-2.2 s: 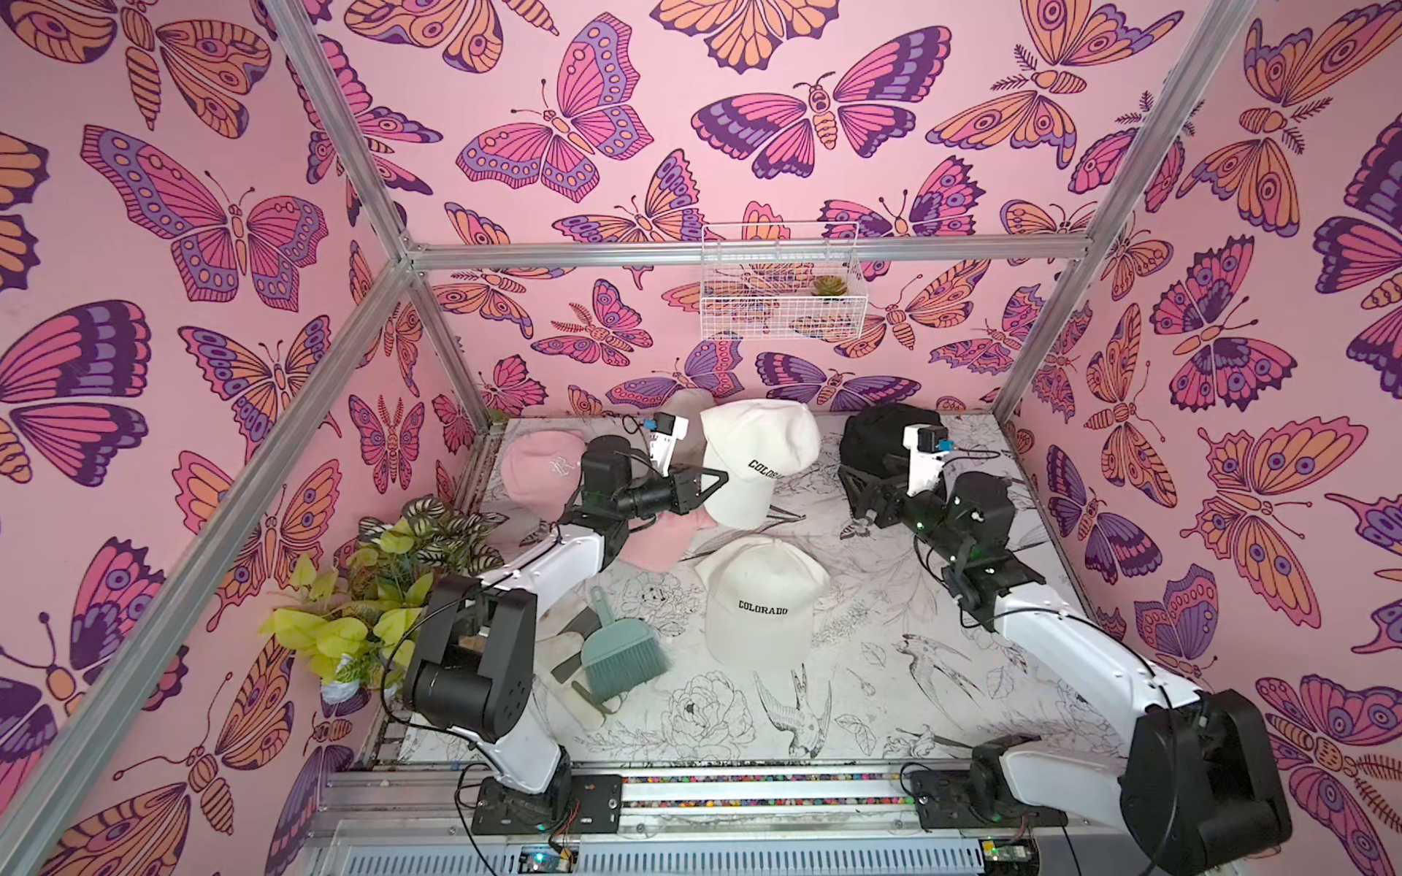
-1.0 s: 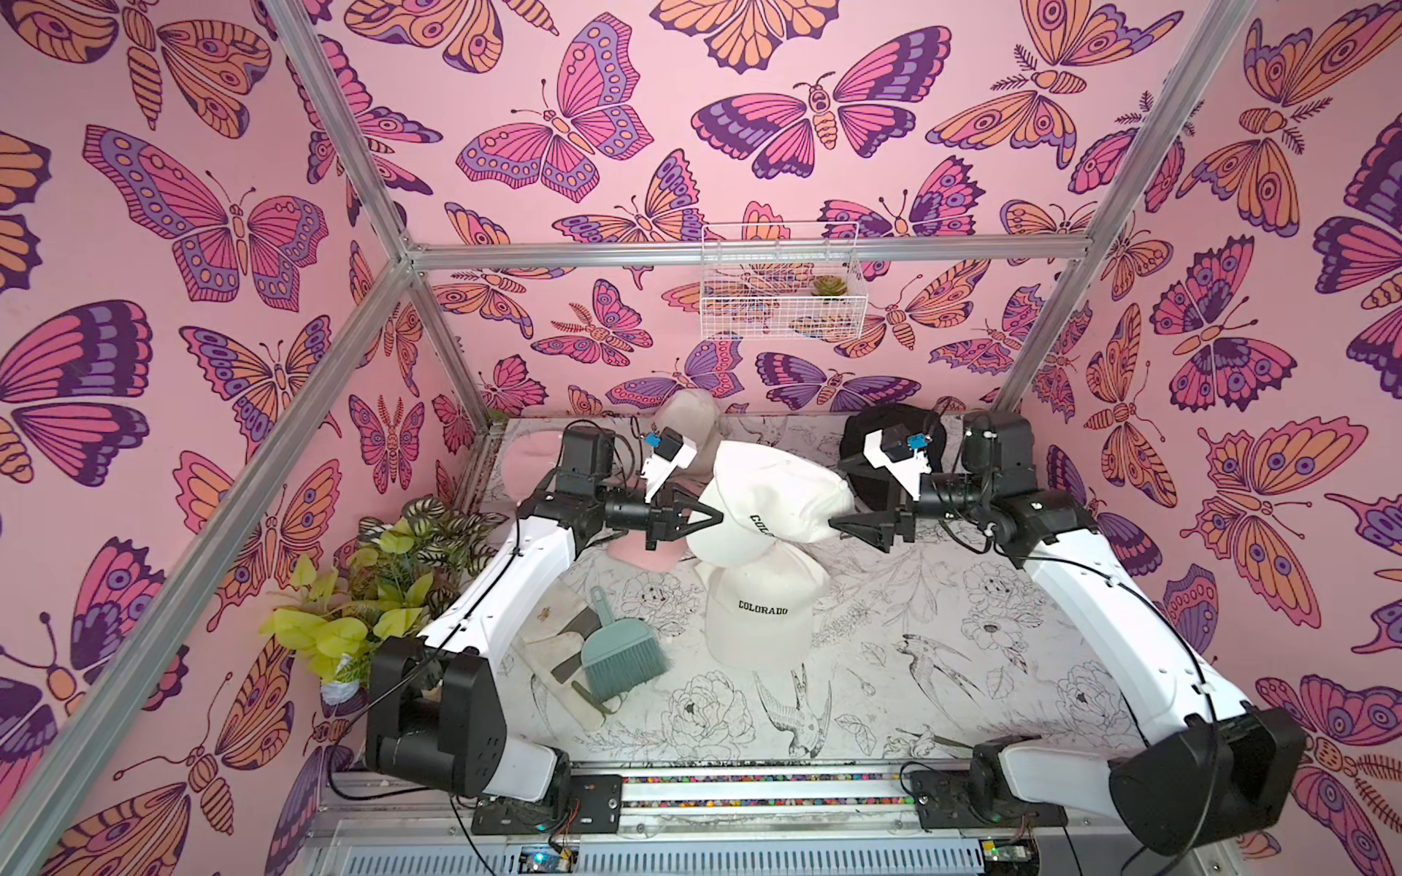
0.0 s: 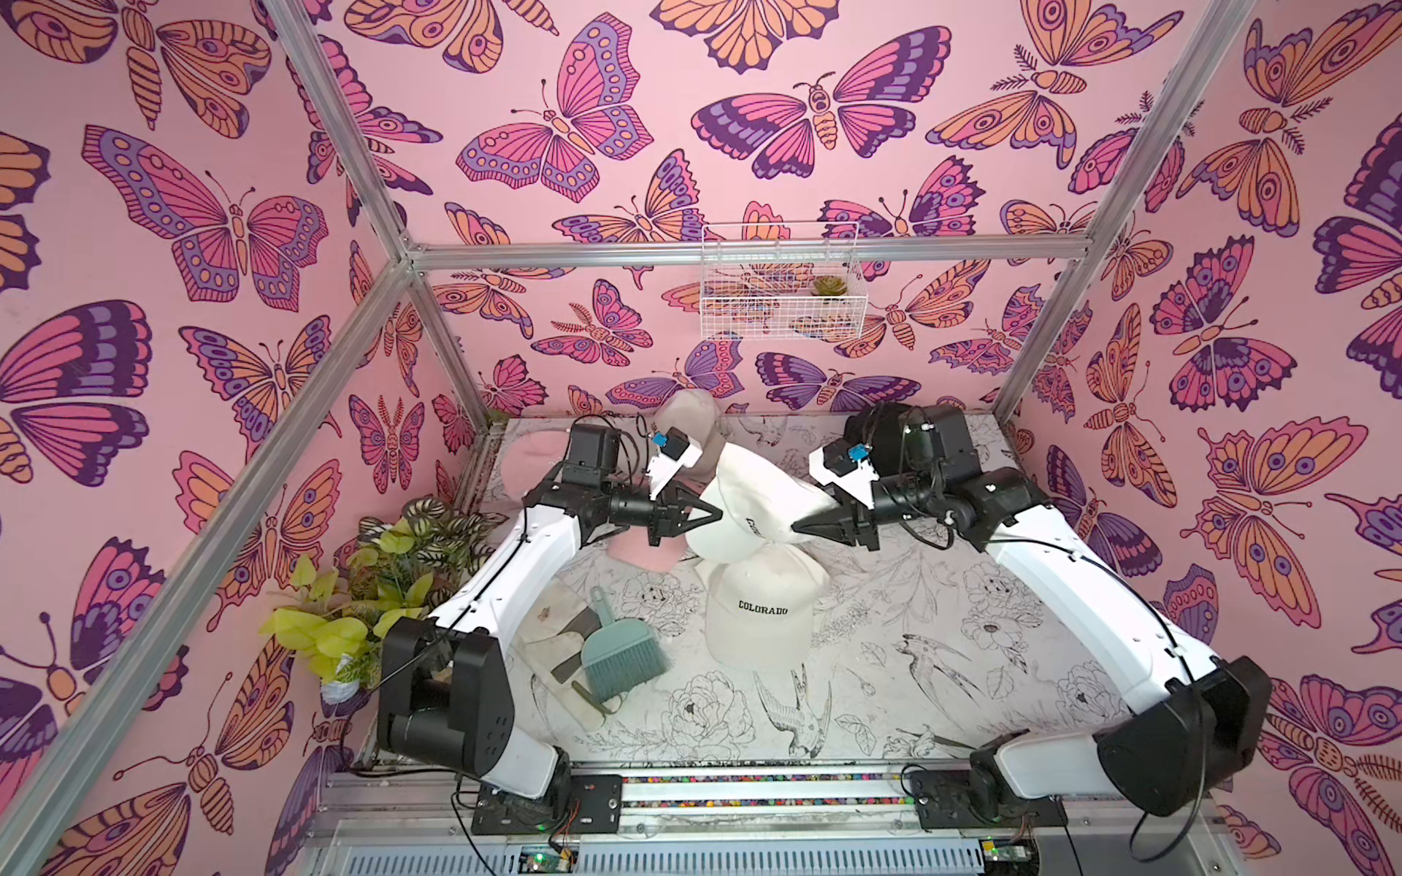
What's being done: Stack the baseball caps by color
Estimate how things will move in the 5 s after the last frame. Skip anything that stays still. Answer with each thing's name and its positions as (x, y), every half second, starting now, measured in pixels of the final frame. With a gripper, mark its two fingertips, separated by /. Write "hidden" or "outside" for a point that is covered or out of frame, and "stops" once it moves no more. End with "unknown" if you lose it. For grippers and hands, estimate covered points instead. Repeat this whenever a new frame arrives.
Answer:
white Colorado cap: (758, 504) (756, 504) (751, 506) (751, 528) (742, 530) (738, 532) (755, 590) (753, 599) (746, 589) (754, 585) (757, 585)
robot's left gripper: (720, 513)/(721, 514) (719, 505)/(719, 506) (717, 507)/(718, 508) (704, 491)/(719, 516) (696, 472)/(713, 519) (726, 497)/(734, 544) (738, 539)/(740, 576) (744, 553)/(745, 565) (731, 541)/(731, 542) stops
robot's right gripper: (793, 526)/(793, 503) (805, 556)/(800, 522) (802, 539)/(800, 522) (806, 547)/(805, 541) (794, 534)/(794, 527) (778, 563)/(776, 555) (783, 581)/(781, 574) (777, 585)/(775, 579) (796, 621)/(785, 593) (824, 620)/(814, 589) (831, 616)/(823, 590)

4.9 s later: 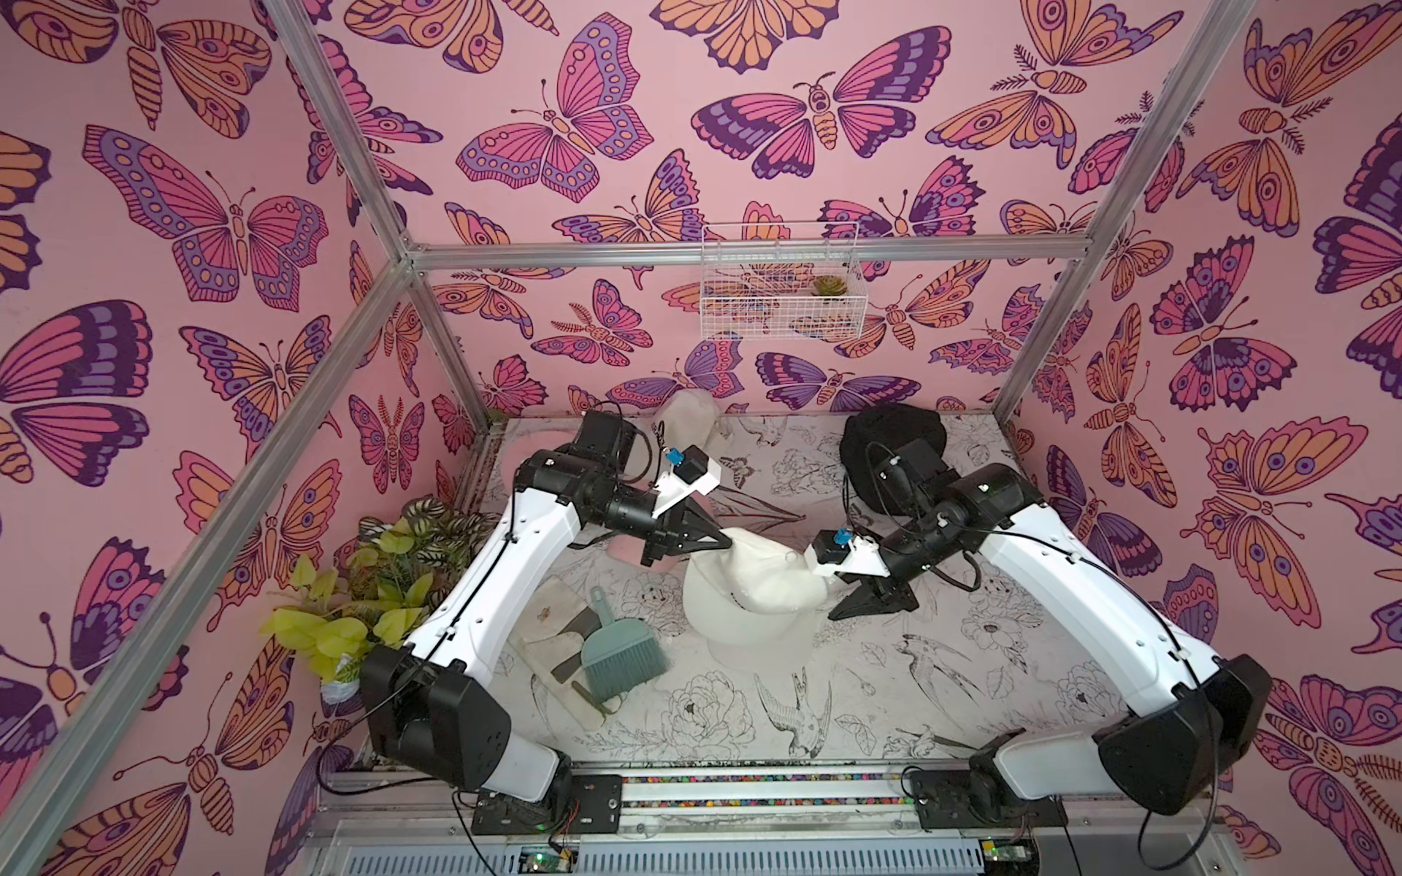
white Colorado cap: (756, 585) (760, 587) (767, 615) (769, 608) (767, 603) (765, 598) (765, 595) (766, 594) (767, 592) (767, 588) (767, 580)
robot's left gripper: (730, 541)/(730, 543) (732, 541)/(732, 543) (741, 565)/(741, 566) (743, 549)/(744, 549) (729, 524)/(753, 537) (690, 464)/(736, 474) (702, 471)/(745, 489) (712, 485)/(751, 506) (707, 509)/(746, 529) (708, 508)/(746, 528) (683, 453)/(730, 462)
robot's right gripper: (830, 617)/(821, 591) (831, 593)/(830, 590) (823, 608)/(823, 606) (826, 594)/(828, 593) (825, 584)/(847, 576) (839, 567)/(868, 553) (783, 625)/(789, 602) (759, 667)/(758, 653) (761, 627)/(761, 624) (771, 625)/(771, 623) (777, 622)/(776, 620)

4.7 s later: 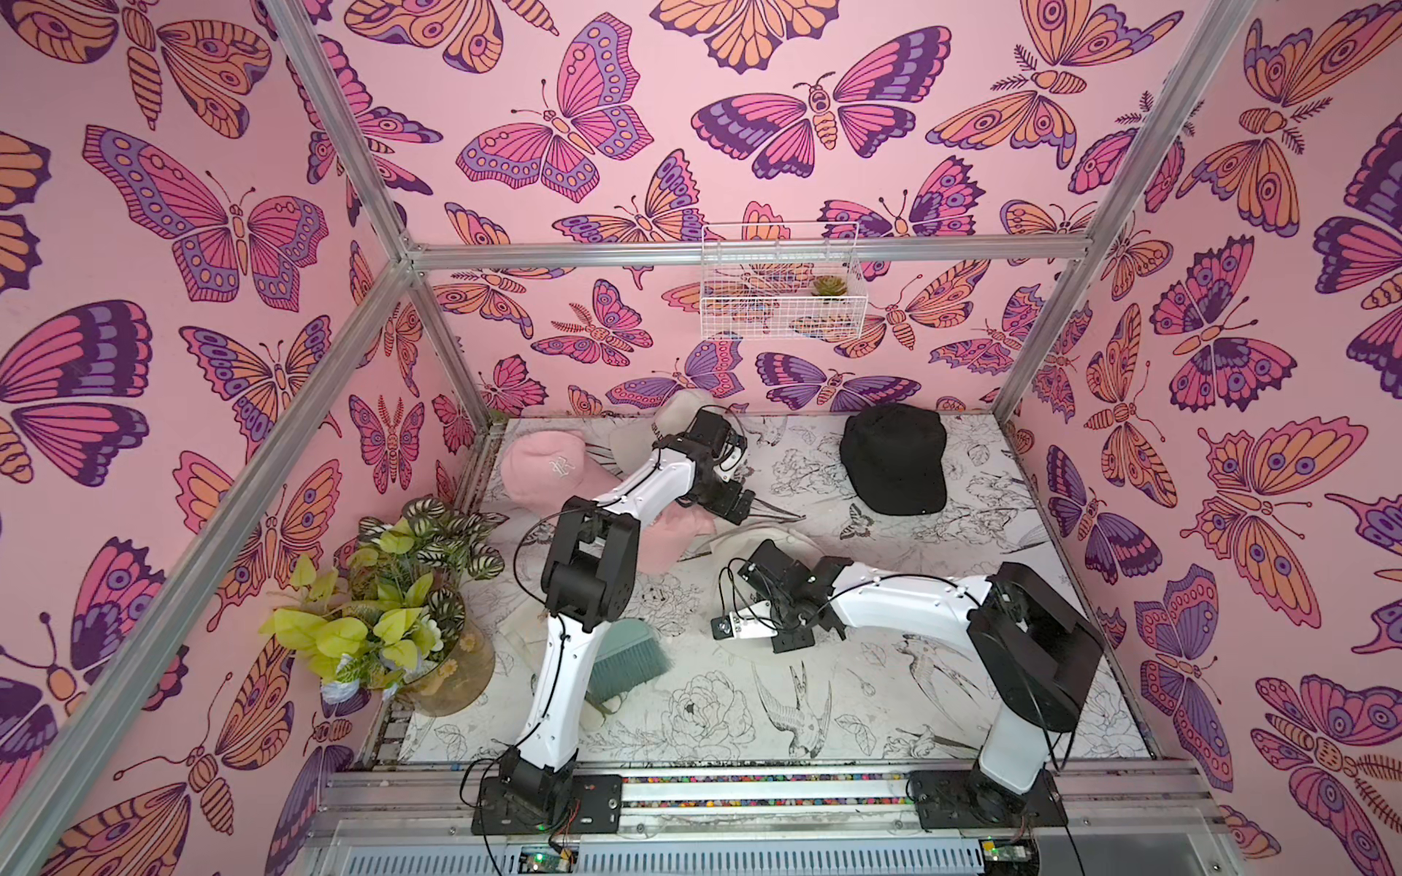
white Colorado cap: (767, 587) (767, 576) (767, 560) stops
white Colorado cap: (765, 585) (765, 574) (765, 557) stops
robot's left gripper: (708, 497)/(748, 515) (650, 457)/(700, 459) (605, 483)/(652, 467) (603, 474)/(646, 453) (611, 469)/(650, 447) (602, 459)/(633, 437) (615, 462)/(638, 439) (630, 454)/(644, 435) (639, 422)/(639, 421) (630, 409)/(631, 407) (647, 426)/(647, 425)
robot's right gripper: (772, 627)/(772, 625) (781, 615)/(780, 612) (781, 590)/(780, 588) (785, 593)/(775, 573) (773, 595)/(788, 539) (772, 525)/(820, 509) (788, 513)/(838, 509) (801, 511)/(848, 514) (825, 486)/(861, 504) (830, 474)/(859, 494) (820, 442)/(839, 466)

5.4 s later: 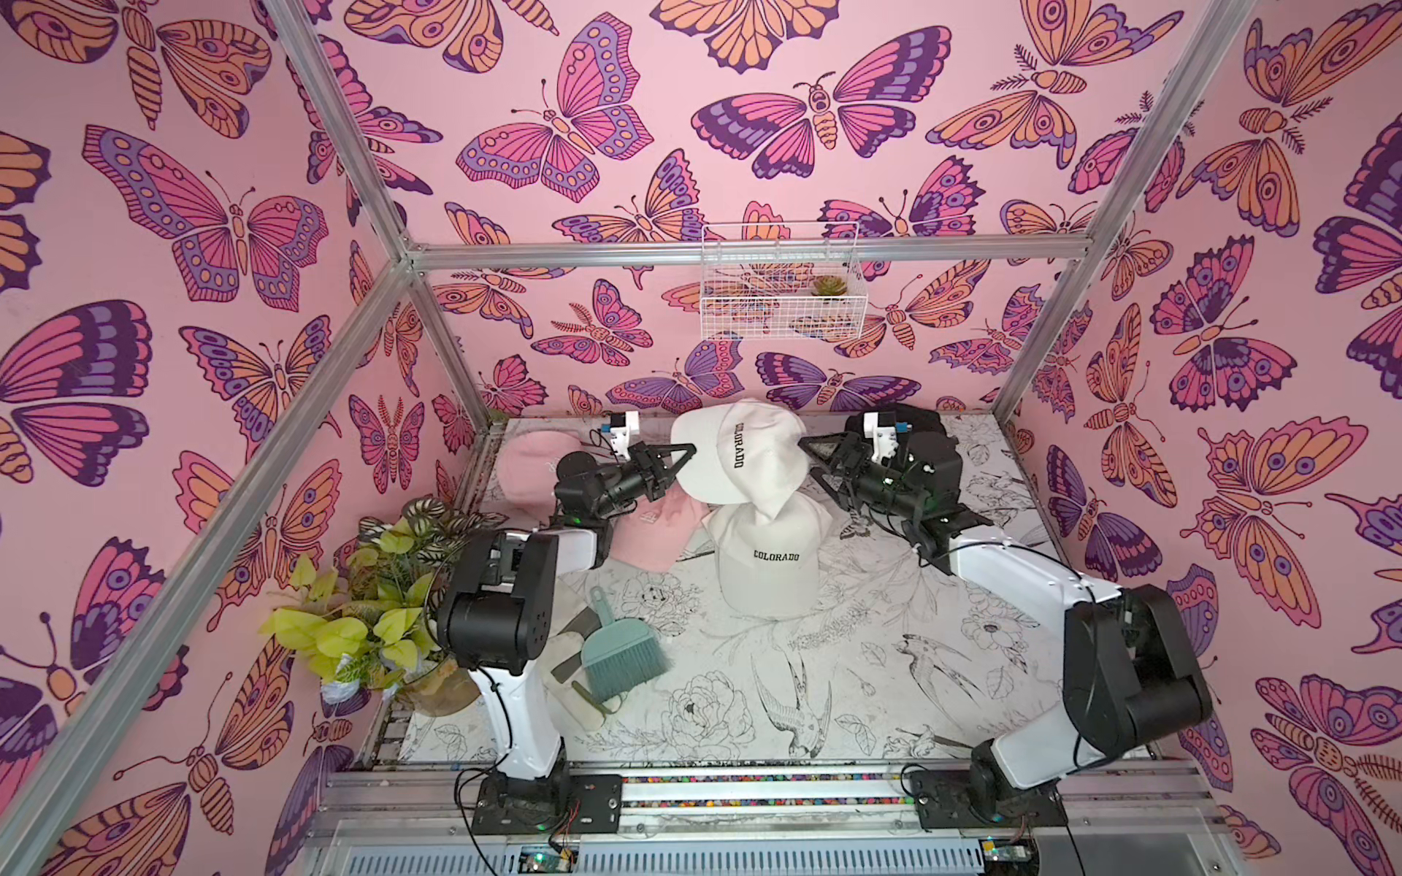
white Colorado cap: (743, 453) (758, 460) (758, 458) (760, 464) (761, 465) (762, 466) (762, 466) (773, 477) (779, 484) (786, 522) (797, 583)
robot's left gripper: (694, 449)/(694, 448) (712, 451)/(712, 450) (714, 455)/(714, 455) (715, 451)/(715, 451) (715, 452)/(715, 451) (715, 454)/(716, 453) (717, 456)/(718, 455) (718, 462)/(720, 459) (681, 447)/(711, 445) (684, 443)/(712, 479) (734, 539)/(741, 594)
robot's right gripper: (801, 441)/(812, 470) (798, 429)/(799, 458) (809, 411)/(797, 433) (803, 436)/(802, 464) (798, 446)/(799, 478) (803, 425)/(796, 447) (800, 431)/(795, 442) (792, 440)/(792, 442) (794, 445)/(795, 443) (779, 578)/(778, 572) (798, 627)/(795, 621)

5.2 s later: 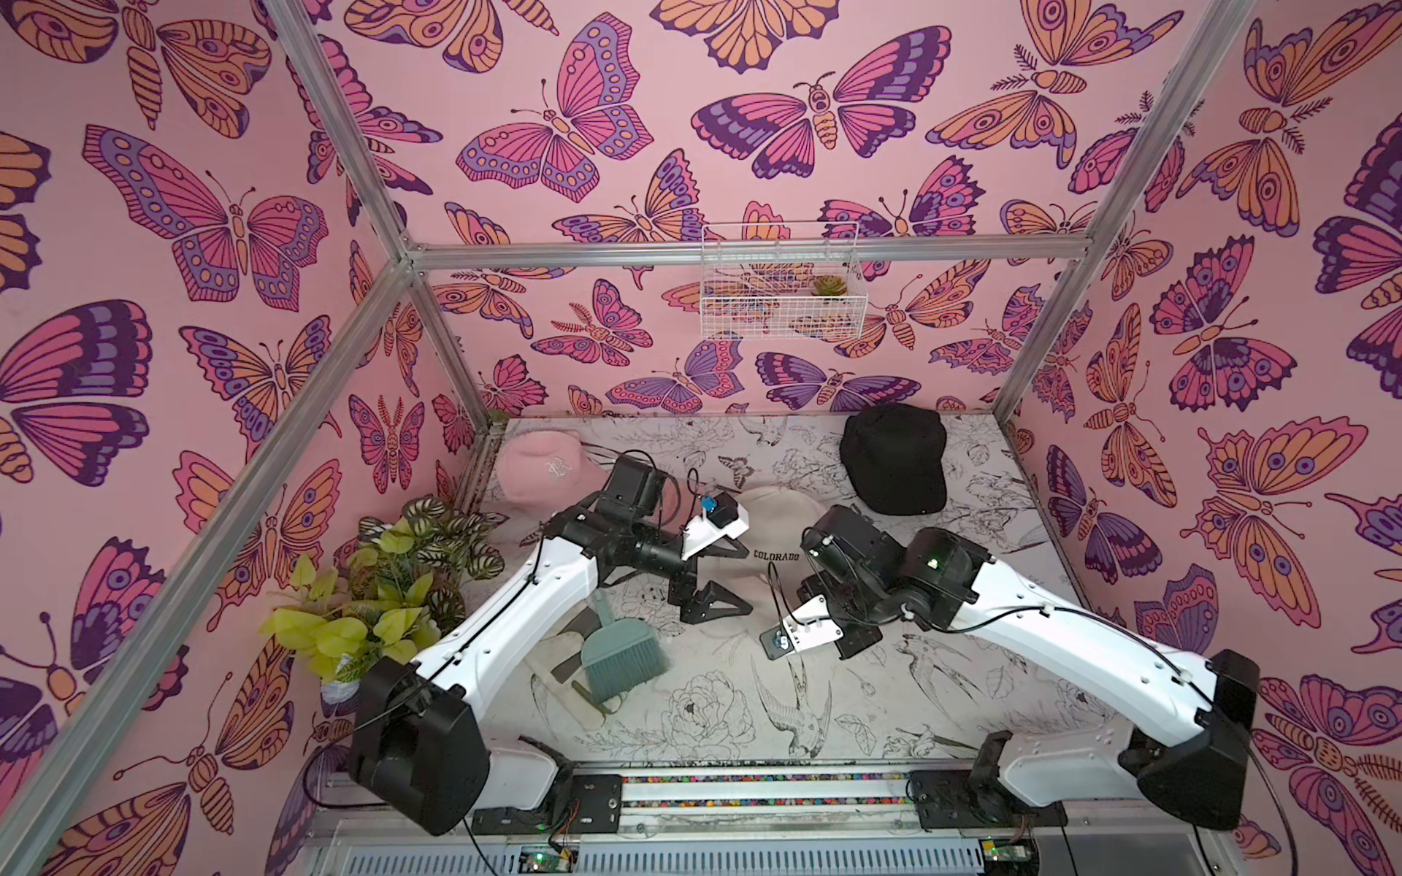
white Colorado cap: (802, 607) (791, 613) (782, 620) (758, 620) (749, 607) (754, 598) (765, 566) (767, 557) stops
robot's left gripper: (746, 555)/(750, 609) (760, 571)/(759, 617) (761, 593)/(760, 612) (743, 577)/(743, 578) (734, 563)/(734, 564) (735, 552)/(735, 553) (739, 510)/(740, 511) (740, 498)/(741, 498) (724, 504)/(729, 507) (680, 478)/(722, 483) (704, 534)/(741, 530)
robot's right gripper: (804, 631)/(801, 625) (803, 634)/(800, 627) (800, 632)/(797, 625) (807, 630)/(800, 612) (814, 627)/(808, 610) (818, 608)/(817, 605) (818, 553)/(817, 551) (822, 536)/(822, 535) (817, 528)/(826, 522) (821, 497)/(865, 490) (793, 542)/(834, 539)

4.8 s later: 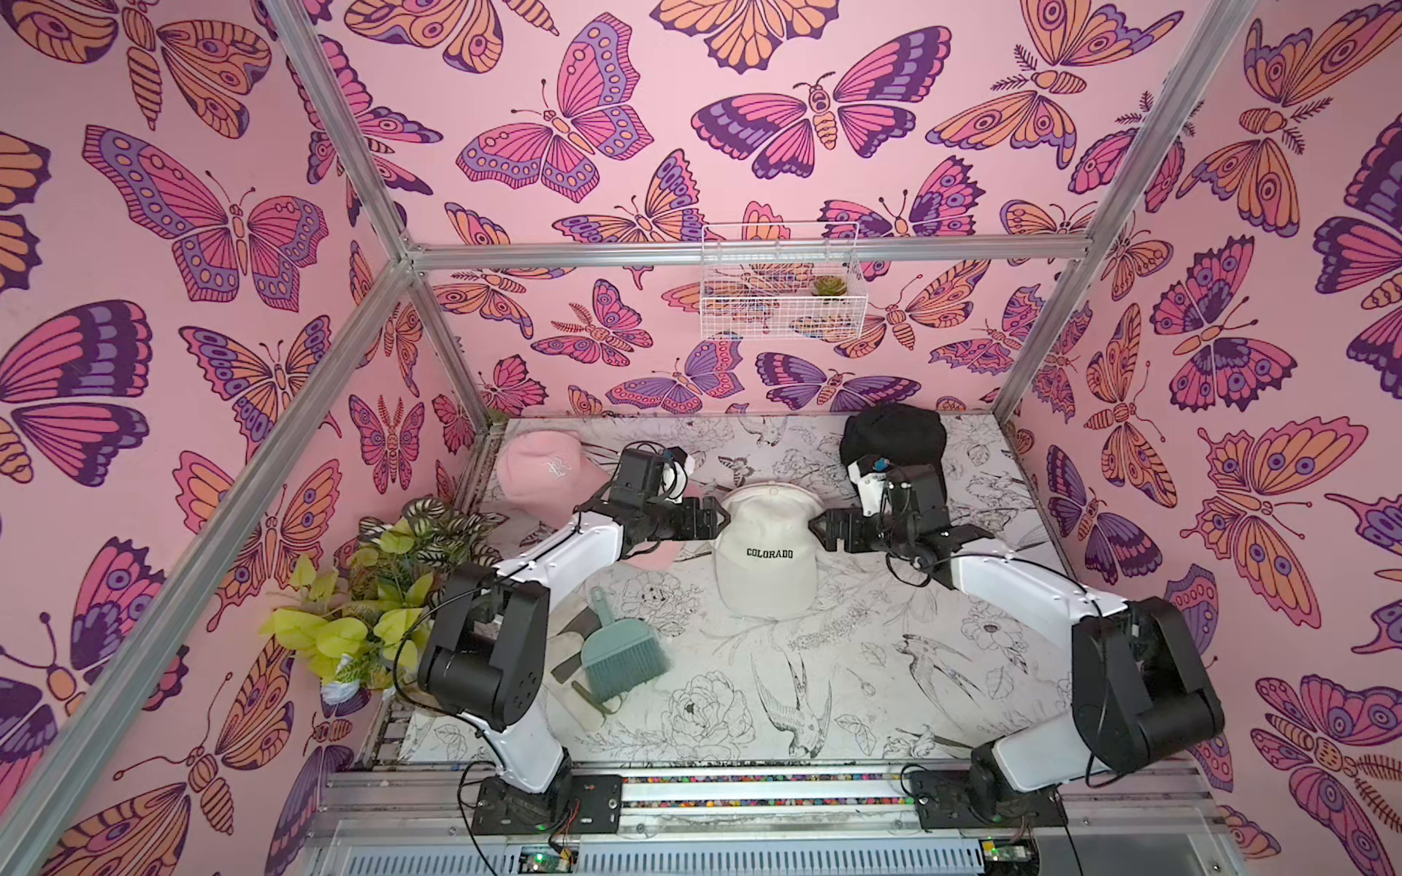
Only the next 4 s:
white Colorado cap: (767, 552) (767, 547) (773, 517) (781, 478) stops
white Colorado cap: (767, 552) (767, 550) (773, 519) (781, 480) (787, 471) stops
pink baseball cap: (655, 523) (655, 517) (657, 509) (661, 504) (664, 502) (664, 502) (664, 502) (664, 502) (664, 490)
robot's left gripper: (692, 521)/(730, 519) (710, 549)/(744, 539) (724, 528)/(756, 517) (741, 489)/(770, 477) (737, 478)/(767, 466) (684, 476)/(725, 461) (663, 563)/(696, 529) (662, 555)/(682, 520) (671, 500)/(672, 499)
robot's right gripper: (810, 524)/(852, 522) (774, 552)/(814, 550) (769, 518)/(811, 521) (776, 474)/(817, 482) (786, 464)/(825, 475) (814, 469)/(855, 480) (826, 481)/(867, 495) stops

